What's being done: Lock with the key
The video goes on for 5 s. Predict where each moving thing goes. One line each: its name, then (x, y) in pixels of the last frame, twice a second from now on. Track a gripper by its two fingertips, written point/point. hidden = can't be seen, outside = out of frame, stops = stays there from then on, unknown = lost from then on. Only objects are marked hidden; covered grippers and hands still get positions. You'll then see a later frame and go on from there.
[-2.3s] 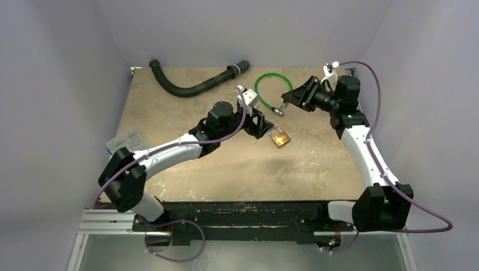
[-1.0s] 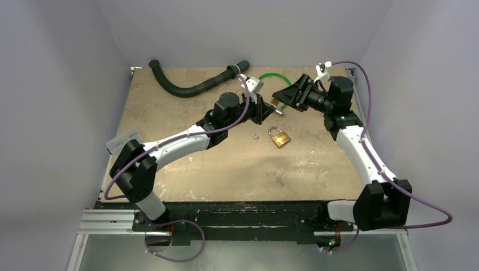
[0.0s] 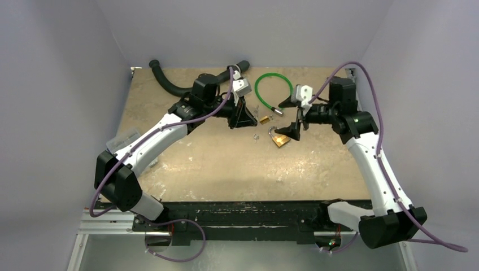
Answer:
small brass padlock: (263, 121) (268, 130) (267, 131) (264, 131) (260, 129) (256, 126) (253, 123) stops
small silver key: (272, 118) (276, 127) hidden hidden hidden hidden hidden hidden hidden hidden hidden
robot's left gripper: (258, 123)/(258, 124) (262, 131)/(262, 132) (262, 131)/(262, 132) (260, 130)/(260, 134) (242, 106)/(247, 118) (244, 105)/(249, 116) (239, 116)/(244, 126) (236, 119)/(237, 128) (245, 127)/(245, 130) (245, 127)/(245, 127) (247, 126)/(247, 126)
robot's right gripper: (275, 130)/(279, 106) (269, 137)/(268, 119) (268, 136)/(267, 127) (267, 134)/(266, 130) (262, 132)/(262, 128) (258, 131)/(258, 127) (255, 127)/(255, 123) stops

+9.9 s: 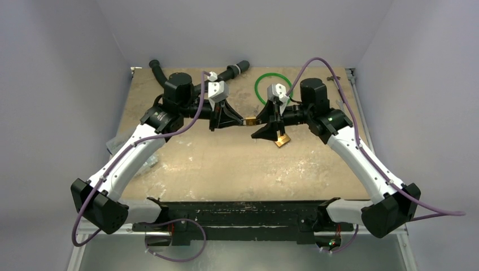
robot's left gripper: (244, 122)/(244, 122) (249, 126)/(249, 126) (240, 122)/(241, 129) (243, 124)/(243, 128) (246, 125)/(246, 126) (248, 126)/(248, 126) (250, 124)/(250, 125) (246, 122)/(246, 123) (242, 112)/(242, 113) (237, 113)/(238, 114) (237, 119)/(237, 120)
robot's right gripper: (251, 136)/(251, 124) (250, 132)/(250, 131) (250, 130)/(250, 128) (249, 130)/(249, 128) (249, 130)/(249, 128) (248, 131)/(248, 129) (246, 130)/(247, 128) (245, 130)/(245, 128) (243, 120)/(244, 118) (251, 122)/(254, 111) (255, 122)/(256, 114)

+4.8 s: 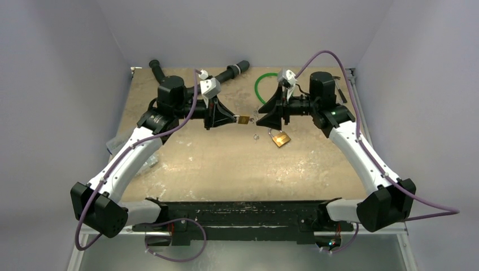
small brass padlock: (242, 120) (242, 121) (242, 123) (240, 120) (239, 118) (229, 112) (225, 111) (231, 118) (243, 125) (248, 130) (251, 134)
small silver key: (252, 120) (252, 121) (251, 125) (262, 132) hidden hidden hidden (260, 164) stops
robot's left gripper: (236, 118)/(237, 119) (237, 120)/(237, 120) (237, 120)/(237, 121) (235, 119)/(235, 119) (234, 117)/(234, 118) (223, 110)/(223, 110) (221, 112)/(221, 112) (224, 118)/(224, 118) (241, 124)/(241, 124) (246, 130)/(246, 130) (247, 133)/(247, 133)
robot's right gripper: (256, 122)/(258, 112) (251, 125)/(252, 118) (250, 125)/(250, 125) (262, 126)/(262, 126) (272, 141)/(272, 141) (261, 159)/(261, 159) (259, 164)/(259, 163) (259, 157)/(264, 139) (255, 142)/(263, 120) (251, 142)/(255, 120) (249, 140)/(251, 125)

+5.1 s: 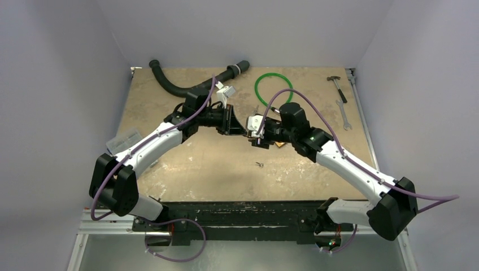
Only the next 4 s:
small brass padlock: (251, 135) (252, 135) hidden hidden hidden hidden (280, 165) stops
robot's left gripper: (247, 133)/(247, 133) (245, 132)/(249, 133) (218, 119)/(229, 118) (217, 119)/(228, 118) (216, 119)/(227, 118) (213, 119)/(227, 118) (198, 115)/(215, 120) (153, 102)/(172, 101) (149, 112)/(169, 110)
robot's right gripper: (248, 140)/(250, 126) (250, 140)/(252, 130) (274, 154)/(278, 147) (278, 161)/(283, 155) (280, 170)/(284, 163) (275, 174)/(282, 160) (275, 151)/(287, 134) (312, 102)/(331, 97) (323, 108)/(341, 108)

